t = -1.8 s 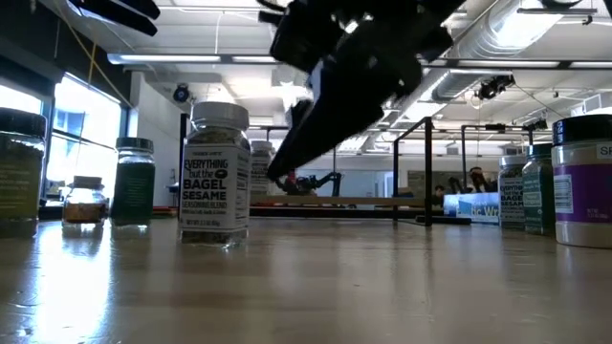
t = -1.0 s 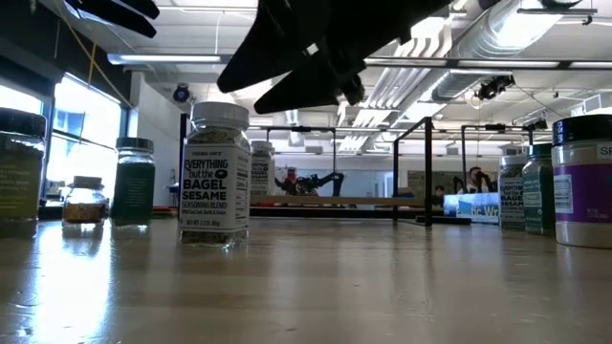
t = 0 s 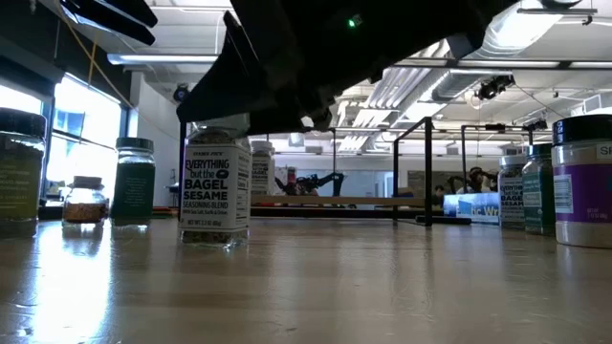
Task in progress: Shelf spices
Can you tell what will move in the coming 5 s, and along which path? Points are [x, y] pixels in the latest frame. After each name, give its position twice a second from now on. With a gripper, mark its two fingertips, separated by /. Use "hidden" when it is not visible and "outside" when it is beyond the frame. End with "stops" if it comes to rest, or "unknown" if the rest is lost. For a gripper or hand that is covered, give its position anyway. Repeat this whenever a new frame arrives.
white-lidded bagel seasoning jar: [216, 175] [209, 158] [246, 143] [255, 155] [251, 157] [257, 161] stops
robot's left gripper: [157, 40]/[158, 23] [159, 38]/[161, 22] [165, 37]/[170, 24] [175, 33]/[186, 24] [177, 38]/[189, 29] stops
robot's right gripper: [185, 115]/[219, 130] [186, 101]/[206, 113] [235, 98]/[242, 104] [247, 122]/[252, 127] [243, 127]/[248, 131] [246, 131]/[252, 135] [246, 119]/[252, 122] [235, 140]/[236, 142] [250, 168]/[250, 168] [257, 174]/[257, 174] [260, 176]/[260, 176]

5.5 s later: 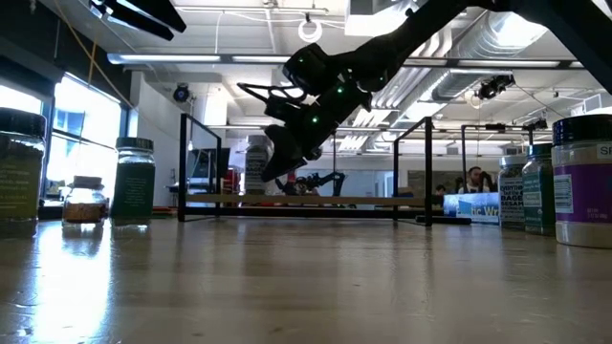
robot's right gripper: [264, 178]/[264, 178] [276, 180]/[276, 180] [268, 171]/[268, 171] [266, 166]/[266, 166] [240, 154]/[240, 154] [249, 161]/[249, 161] [261, 157]/[261, 157] [283, 125]/[283, 125] [278, 165]/[278, 165] [271, 161]/[271, 161] [268, 156]/[268, 156]

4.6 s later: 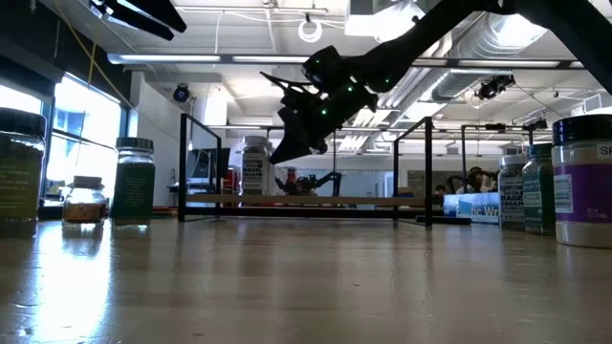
robot's left gripper: [177, 36]/[189, 30] [177, 36]/[189, 30] [177, 36]/[189, 30] [176, 50]/[188, 43] [219, 99]/[227, 96] [234, 137]/[234, 137] [244, 152]/[244, 152] [241, 155]/[241, 155] [242, 155]/[242, 155] [243, 154]/[243, 154] [237, 157]/[237, 157]
robot's right gripper: [270, 160]/[270, 160] [268, 156]/[268, 156] [268, 154]/[268, 154] [275, 157]/[275, 157] [281, 157]/[281, 157] [294, 159]/[294, 159] [294, 159]/[294, 159] [272, 162]/[272, 162] stops

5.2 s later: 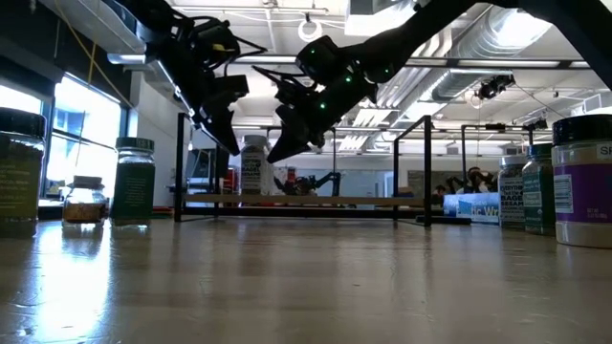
black metal rack with wooden shelf: [303, 185] [304, 185] [306, 185] [307, 185] [310, 185] stops
robot's left gripper: [239, 156]/[239, 156] [241, 155]/[241, 155] [241, 155]/[241, 155] [245, 153]/[245, 153] [247, 152]/[247, 152] [250, 150]/[250, 150] [251, 149]/[251, 149] [251, 140]/[251, 140] [246, 105]/[246, 105] [225, 73]/[225, 73] [223, 76]/[223, 76]
robot's right gripper: [268, 160]/[268, 160] [268, 156]/[268, 156] [264, 156]/[264, 156] [268, 154]/[268, 154] [270, 151]/[270, 151] [275, 152]/[275, 152] [277, 155]/[277, 155] [285, 142]/[285, 142] [288, 125]/[289, 125] [255, 102]/[261, 106] [251, 130]/[260, 134]

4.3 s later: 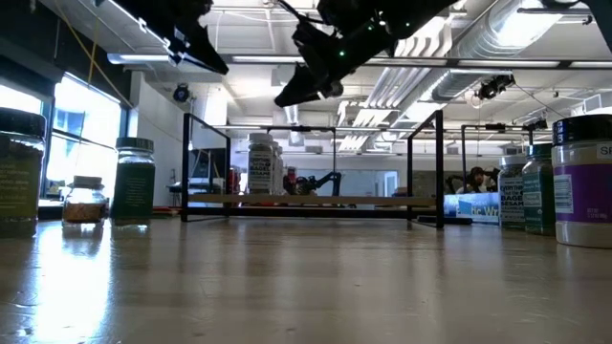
robot's right gripper: [273, 100]/[276, 103] [252, 118]/[260, 122] [252, 134]/[260, 137] [255, 137]/[261, 139] [254, 138]/[264, 140] [254, 137]/[265, 140] [253, 138]/[266, 141] [256, 117]/[269, 123] [285, 168]/[294, 168] [277, 178]/[278, 178] [273, 174]/[273, 174]

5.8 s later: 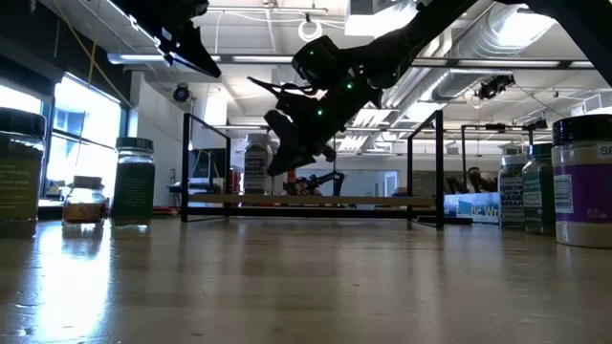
white-lidded bagel seasoning jar: [515, 192] [515, 192] [515, 192] [515, 192] [515, 192] [514, 192] [514, 175] [420, 109] [335, 111] [283, 157] [274, 154]
robot's left gripper: [222, 77]/[222, 77] [209, 77]/[209, 77] [209, 65]/[209, 64] stops
robot's right gripper: [269, 172]/[270, 172] [307, 115]/[307, 115] [463, 66]/[465, 68] [515, 114]/[517, 117] [517, 145]/[518, 147] [519, 172]/[519, 170] [512, 150]/[514, 151] [446, 46]/[450, 52] [321, 102]/[318, 108] [293, 131]/[290, 137] [294, 136]/[292, 140]

